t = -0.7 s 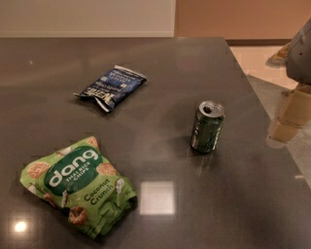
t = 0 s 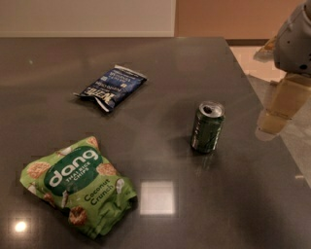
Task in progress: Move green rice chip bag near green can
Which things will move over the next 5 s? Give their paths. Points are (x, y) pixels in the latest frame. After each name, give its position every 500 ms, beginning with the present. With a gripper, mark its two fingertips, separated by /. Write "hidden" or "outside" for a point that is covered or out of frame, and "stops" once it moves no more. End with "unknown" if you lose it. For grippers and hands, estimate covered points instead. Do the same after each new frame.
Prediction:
robot gripper: (264, 138)/(256, 57) (227, 129)/(222, 53) (195, 137)/(194, 62) (166, 152)/(169, 79) (138, 168)/(143, 95) (119, 180)/(125, 108) (107, 194)/(112, 122) (98, 210)/(102, 136) (91, 224)/(94, 150) (84, 235)/(88, 161) (83, 231)/(86, 172)

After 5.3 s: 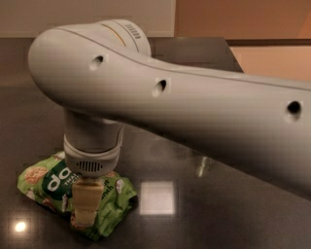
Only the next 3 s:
green rice chip bag: (78, 191) (87, 176) (105, 154) (128, 133) (141, 122) (142, 121) (141, 119)
robot gripper: (84, 225)/(86, 180) (95, 200)/(96, 180) (116, 172)/(118, 156) (140, 150)/(141, 134) (154, 136)/(155, 122) (155, 134)/(157, 120) (155, 133)/(157, 120)

